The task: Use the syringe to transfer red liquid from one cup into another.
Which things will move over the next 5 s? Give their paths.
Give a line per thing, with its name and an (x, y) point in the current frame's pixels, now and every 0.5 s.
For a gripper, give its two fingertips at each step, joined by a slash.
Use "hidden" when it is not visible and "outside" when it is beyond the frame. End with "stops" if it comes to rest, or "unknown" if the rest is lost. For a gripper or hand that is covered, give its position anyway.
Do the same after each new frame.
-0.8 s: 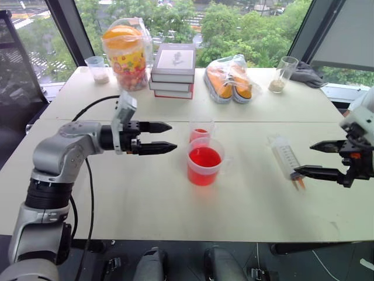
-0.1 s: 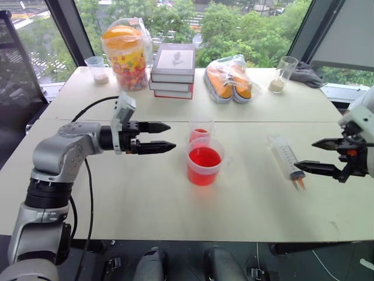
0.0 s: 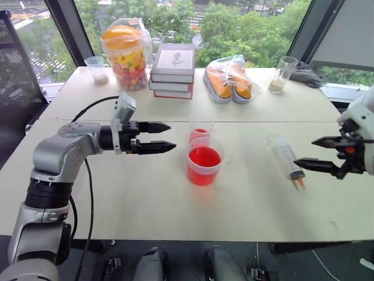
clear plastic syringe with orange tip: (286, 159) (286, 159) (288, 156) (270, 126) (232, 97) (212, 127) (214, 132) (214, 135) (214, 133) (213, 131) (209, 129)
left gripper: (176, 146)/(171, 128) (179, 147)/(174, 129) (180, 149)/(173, 131) (180, 145)/(173, 127) (183, 135)/(178, 117) (196, 126)/(192, 107) (215, 121)/(211, 107) (225, 115)/(223, 106) (224, 106)/(222, 101) (223, 101)/(220, 96) (215, 104)/(210, 89)
right gripper: (293, 162)/(311, 143) (278, 150)/(297, 142) (275, 152)/(289, 148) (255, 124)/(269, 121) (218, 94)/(236, 88) (199, 124)/(218, 119) (200, 128)/(219, 123) (201, 131)/(220, 124) (201, 131)/(220, 124) (200, 131)/(219, 124) (197, 132)/(215, 124)

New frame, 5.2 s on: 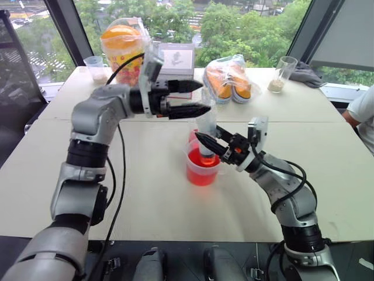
clear plastic syringe with orange tip: (206, 128) (213, 94) (209, 84) (207, 94) (207, 97) (208, 98) (207, 99) (205, 99) (220, 77) (278, 119) (283, 157)
left gripper: (211, 108)/(203, 85) (180, 108)/(172, 89) (186, 99)/(176, 80) (212, 82)/(201, 65) (224, 77)/(215, 64) (217, 72)/(214, 68) (208, 77)/(205, 73) (188, 84)/(181, 74) (176, 105)/(167, 93) (182, 123)/(173, 110) (185, 127)/(175, 114)
right gripper: (195, 133)/(213, 124) (200, 97)/(219, 92) (198, 85)/(216, 81) (197, 93)/(213, 89) (196, 97)/(212, 93) (197, 97)/(214, 92) (197, 95)/(214, 90) (194, 95)/(211, 90) (210, 72)/(226, 68) (266, 113)/(279, 109) (269, 152)/(280, 147)

